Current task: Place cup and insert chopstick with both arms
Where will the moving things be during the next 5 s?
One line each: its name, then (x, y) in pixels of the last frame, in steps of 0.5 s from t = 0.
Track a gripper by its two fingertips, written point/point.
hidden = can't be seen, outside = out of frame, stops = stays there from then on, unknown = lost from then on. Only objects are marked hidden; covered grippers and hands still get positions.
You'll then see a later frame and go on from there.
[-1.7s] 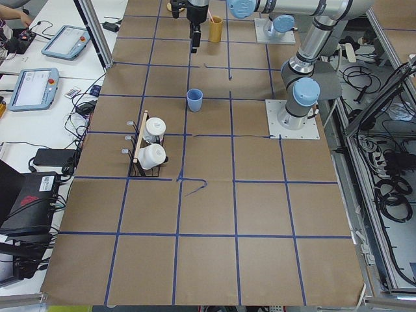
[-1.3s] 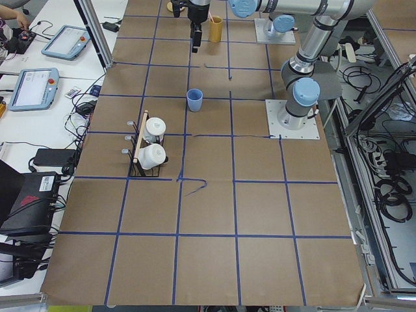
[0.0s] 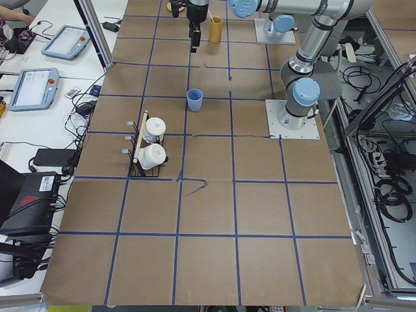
light blue cup: (194, 100) (194, 100) (194, 100) (194, 100) (194, 100) (194, 100) (194, 97) (194, 83) (193, 68) (193, 55) (188, 54)
right gripper: (193, 52)/(195, 47) (193, 54)/(195, 49) (197, 66)/(199, 60) (202, 86)/(204, 80) (201, 97)/(202, 91) (200, 104)/(200, 97) (200, 104)/(200, 97) (199, 88)/(199, 82) (197, 72)/(197, 67) (196, 59)/(196, 54) (190, 57)/(191, 52)

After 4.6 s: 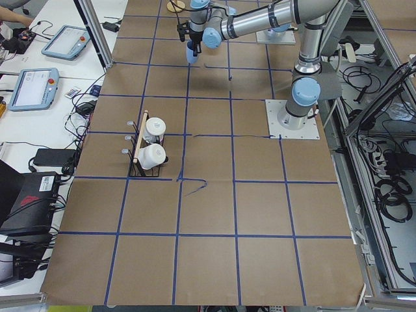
light blue cup: (192, 52) (187, 54) (181, 57) (176, 58) stops
pink chopstick: hidden hidden hidden hidden hidden hidden hidden (178, 7) (171, 19) (170, 27) (173, 33)
right gripper: (196, 56)/(196, 51) (189, 57)/(190, 52) (182, 59)/(183, 54) (176, 60)/(177, 54) (174, 57)/(176, 52) (180, 55)/(182, 50) (187, 53)/(189, 48) (192, 51)/(194, 46) stops

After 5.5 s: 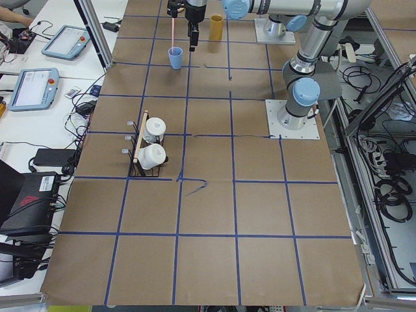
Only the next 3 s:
pink chopstick: (173, 36) (176, 41) (179, 45) stops

